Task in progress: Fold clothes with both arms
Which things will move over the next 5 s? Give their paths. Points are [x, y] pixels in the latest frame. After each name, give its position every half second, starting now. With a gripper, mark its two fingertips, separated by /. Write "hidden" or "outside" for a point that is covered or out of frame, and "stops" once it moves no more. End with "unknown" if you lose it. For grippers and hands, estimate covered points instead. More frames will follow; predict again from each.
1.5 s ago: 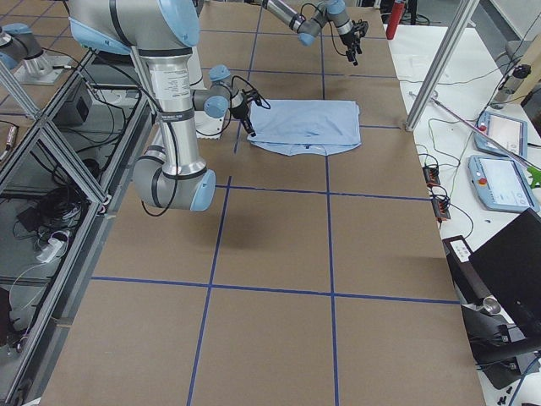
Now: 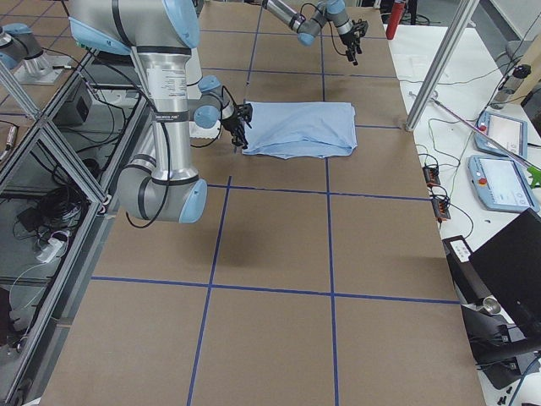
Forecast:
robot's left gripper: [359, 55]/[356, 66] [359, 56]/[355, 66] [359, 56]/[355, 67] [359, 56]/[355, 67] [359, 56]/[355, 67] [358, 56]/[354, 67] [358, 56]/[354, 67] [357, 56]/[353, 67] [353, 58]/[349, 68] [320, 66]/[318, 71] [276, 78]/[275, 79]
robot's right gripper: [247, 146]/[247, 148] [265, 130]/[265, 142] [291, 126]/[291, 139] [300, 130]/[300, 135] [300, 132]/[300, 132] [301, 138]/[301, 138] [300, 149]/[300, 149] [300, 151]/[300, 153] [305, 136]/[305, 148] [295, 132]/[292, 150] [285, 131]/[278, 151]

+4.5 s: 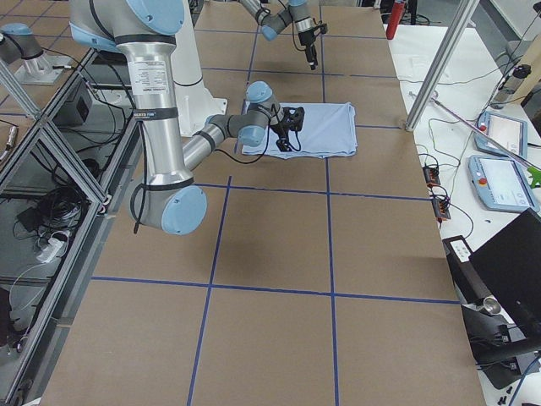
robot's left gripper: [317, 67]/[314, 71] [273, 79]/[273, 80] [255, 95]/[258, 98] [251, 104]/[254, 106] stops
robot's right gripper: [294, 132]/[291, 150] [285, 131]/[278, 151] [283, 133]/[275, 152] [283, 134]/[275, 153] [282, 135]/[274, 153] [281, 135]/[274, 154] [280, 135]/[273, 154] [276, 135]/[267, 152] [265, 129]/[255, 142] [258, 133]/[247, 145] [253, 136]/[243, 147]

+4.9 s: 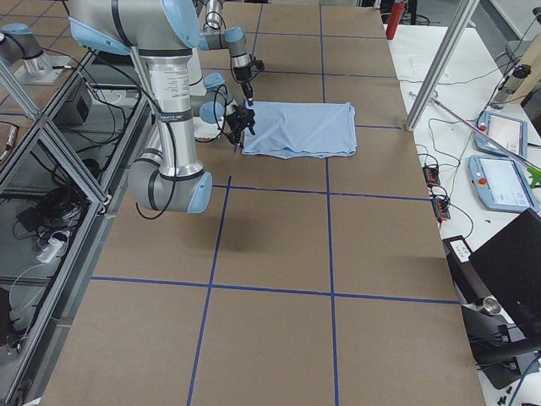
light blue shirt: [299, 129] [299, 129] [299, 129] [300, 129] [301, 128] [302, 128] [291, 125] [279, 122] [278, 122] [282, 123] [285, 124]
robot's left gripper: [251, 106]/[251, 107] [251, 106]/[251, 106] [251, 106]/[251, 106] [251, 106]/[251, 106] [251, 106]/[251, 106] [250, 101]/[250, 101] [244, 77]/[244, 77] [240, 66]/[240, 66] [259, 73]/[259, 73] [278, 81]/[278, 81] [293, 92]/[293, 92]
robot's right gripper: [254, 136]/[243, 147] [253, 136]/[243, 148] [254, 137]/[244, 148] [255, 136]/[246, 146] [252, 140]/[251, 141] [254, 135]/[253, 136] [247, 112]/[246, 112] [237, 99]/[236, 100] [261, 103]/[260, 104] [282, 116]/[281, 117] [291, 123]/[291, 124]

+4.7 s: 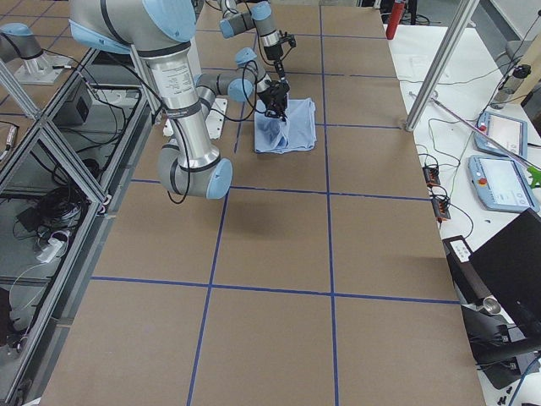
robot's left gripper: [284, 85]/[284, 85] [296, 95]/[297, 95] [299, 99]/[299, 99] [301, 99]/[301, 99] [310, 91]/[310, 92] [311, 82]/[311, 90] stops
robot's right gripper: [286, 120]/[285, 120] [294, 124]/[294, 125] [298, 128]/[297, 128] [306, 125]/[301, 132] [308, 121]/[302, 129] [296, 110]/[287, 124] [288, 119]/[283, 131] [305, 130]/[301, 141] [333, 144]/[330, 156] [331, 125]/[327, 139] [312, 123]/[309, 135]

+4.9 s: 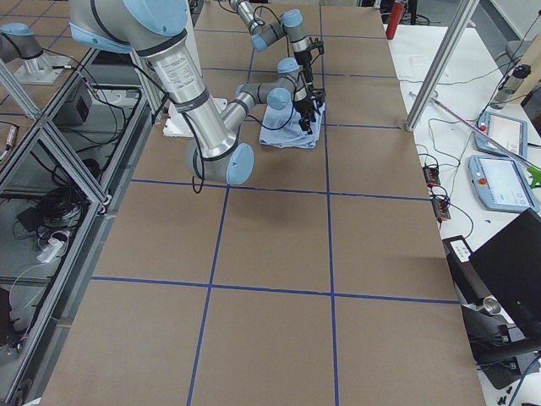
robot's left gripper: [312, 82]/[311, 90] [311, 82]/[311, 90] [311, 82]/[311, 90] [311, 82]/[311, 90] [311, 82]/[311, 90] [310, 83]/[310, 91] [311, 91]/[314, 98] [314, 100]/[317, 103] stops
robot's right gripper: [314, 122]/[310, 134] [308, 130]/[306, 137] [304, 133]/[302, 139] [303, 135]/[303, 136] [312, 139]/[312, 140] [317, 141]/[317, 145] [329, 128]/[327, 141] [330, 127]/[327, 142] stops

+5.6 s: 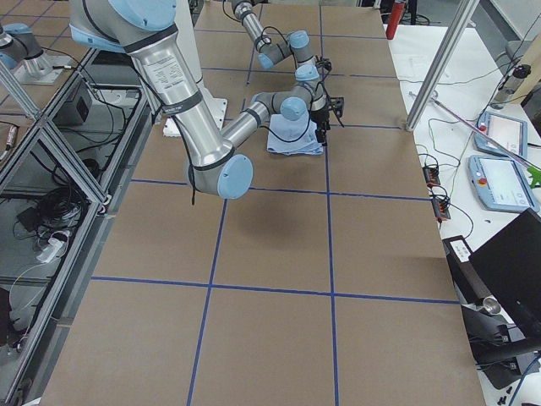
light blue shirt: [297, 129] [300, 125] [304, 122] stops
robot's left gripper: [319, 105]/[319, 105] [328, 100]/[328, 100] [328, 96]/[329, 99] [323, 65]/[321, 73] [325, 17]/[319, 27] outside outside outside stops
robot's right gripper: [328, 131]/[325, 145] [328, 131]/[325, 145] [328, 129]/[325, 144] [334, 134]/[333, 150] [335, 173]/[341, 193] [303, 234]/[311, 261] [249, 271]/[248, 303] [243, 272]/[241, 304] [248, 266]/[246, 297] [254, 257]/[251, 287] [252, 259]/[249, 288]

